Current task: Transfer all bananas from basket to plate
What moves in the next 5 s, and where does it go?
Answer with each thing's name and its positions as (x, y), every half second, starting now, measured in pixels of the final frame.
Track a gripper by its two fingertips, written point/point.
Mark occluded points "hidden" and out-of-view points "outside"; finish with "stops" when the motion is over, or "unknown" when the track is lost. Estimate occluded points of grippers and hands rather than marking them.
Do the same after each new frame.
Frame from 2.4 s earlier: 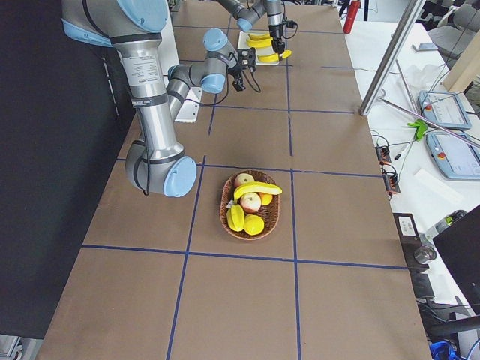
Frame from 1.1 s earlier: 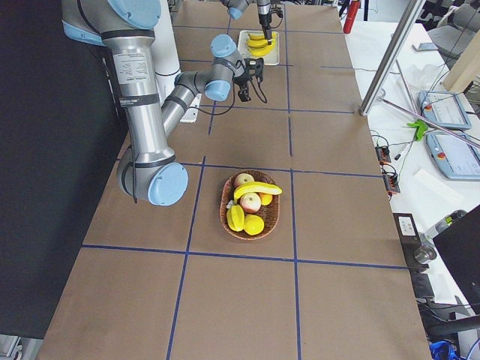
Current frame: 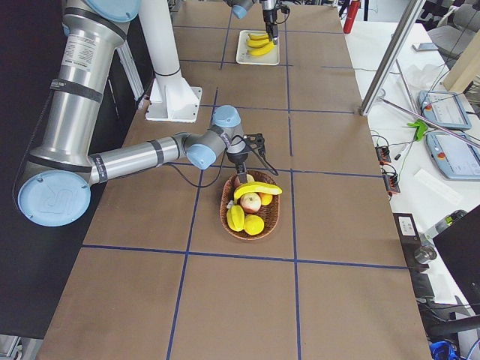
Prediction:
yellow banana: (257, 188) (257, 188) (257, 188) (257, 189) (258, 191) (259, 186) (261, 179) (274, 151) (281, 125) (270, 105) (258, 86)
robot's left gripper: (271, 43)/(275, 46) (272, 44)/(276, 47) (272, 44)/(276, 47) (272, 44)/(276, 47) (272, 43)/(276, 46) (272, 44)/(276, 47) (272, 44)/(276, 47) (274, 46)/(279, 48) (275, 48)/(281, 49) (272, 54)/(280, 53) (269, 67)/(277, 65)
robot's right gripper: (242, 165)/(245, 183) (244, 179)/(247, 196) (246, 180)/(249, 196) (246, 183)/(249, 198) (247, 186)/(249, 197) (249, 187)/(250, 194) (252, 175)/(253, 184) (261, 147)/(261, 157) (270, 112)/(269, 122) (257, 88)/(256, 97) (246, 79)/(246, 87)

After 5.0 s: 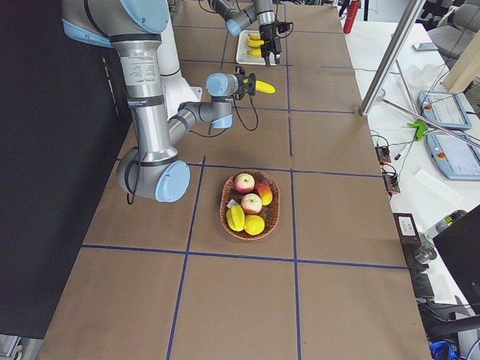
yellow banana: (258, 85) (257, 85) (256, 84) (256, 83) (259, 82) (261, 80) (264, 76) (265, 63) (266, 50) (265, 52) (264, 54)
robot's left gripper: (269, 68)/(277, 66) (266, 81)/(274, 80) (259, 87)/(266, 86) (255, 90)/(262, 89) (257, 92)/(260, 91) (260, 90)/(262, 90) (271, 84)/(274, 84) (279, 71)/(282, 72) (270, 53)/(272, 55) (267, 50)/(268, 53) (267, 49)/(270, 56)
robot's right gripper: (246, 79)/(246, 87) (244, 78)/(244, 86) (244, 77)/(244, 85) (244, 76)/(244, 84) (244, 77)/(243, 85) (243, 72)/(242, 90) (240, 73)/(239, 93) (247, 87)/(246, 108) (258, 120)/(260, 141) (265, 146)/(268, 166) (271, 158)/(273, 179)

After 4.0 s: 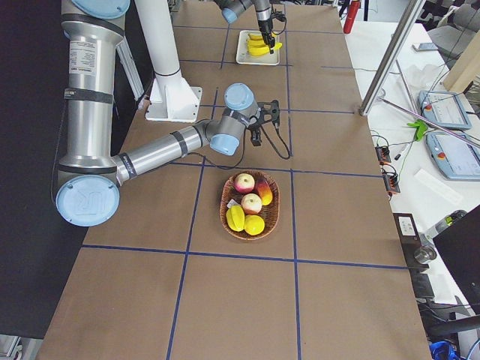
robot's left gripper: (270, 53)/(272, 55) (267, 51)/(268, 53) (267, 49)/(270, 56) (272, 40)/(276, 49) (282, 15)/(282, 23) outside outside outside stops
robot's right gripper: (259, 120)/(260, 141) (265, 146)/(268, 167) (271, 158)/(273, 179) (277, 168)/(280, 189) (279, 186)/(285, 209) (272, 196)/(277, 220) (265, 195)/(268, 220) (264, 200)/(265, 225) (260, 216)/(259, 242) (260, 227)/(258, 255) (260, 228)/(257, 256)

